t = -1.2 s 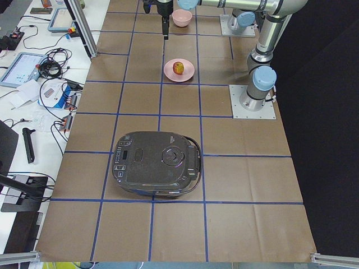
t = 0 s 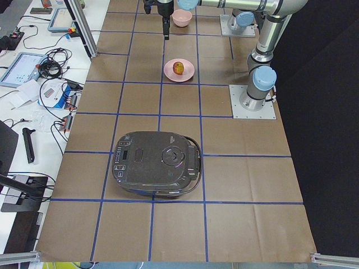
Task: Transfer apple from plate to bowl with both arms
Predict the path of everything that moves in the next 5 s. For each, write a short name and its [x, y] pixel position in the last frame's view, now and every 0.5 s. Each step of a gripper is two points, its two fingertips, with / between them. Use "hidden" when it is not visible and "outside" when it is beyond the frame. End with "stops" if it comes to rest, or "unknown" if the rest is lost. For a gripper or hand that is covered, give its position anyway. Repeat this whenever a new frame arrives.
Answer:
red-yellow apple: [178, 68] [178, 68] [178, 68] [178, 68] [178, 68] [178, 68] [178, 68] [178, 68] [178, 68] [177, 60] [172, 41]
pink bowl: [182, 18] [182, 18] [182, 18] [182, 18] hidden hidden [175, 21] [173, 33] [172, 39] stops
right gripper: [167, 40]/[167, 35] [167, 40]/[167, 35] [167, 41]/[167, 35] [168, 41]/[168, 36] [170, 52]/[170, 46] [173, 62]/[173, 57] [178, 70]/[178, 64] [177, 71]/[177, 65] [176, 72]/[176, 66] [175, 64]/[175, 58] [172, 45]/[171, 40]
left gripper: outside outside outside [181, 15]/[181, 11] outside outside [175, 17]/[175, 14] [172, 27]/[172, 23] [169, 25]/[169, 21] [167, 19]/[167, 15] outside

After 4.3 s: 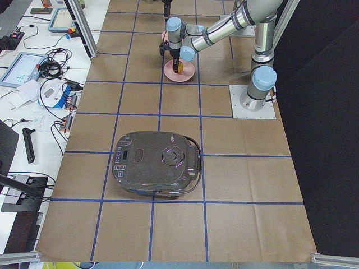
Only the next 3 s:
red-yellow apple: [178, 67] [174, 49] [170, 32] [171, 35] [173, 37] stops
right gripper: [176, 72]/[176, 66] [173, 53]/[172, 48] [171, 35]/[169, 30] [172, 37]/[170, 32] [173, 39]/[172, 34] [172, 40]/[171, 35] [169, 39]/[168, 34]

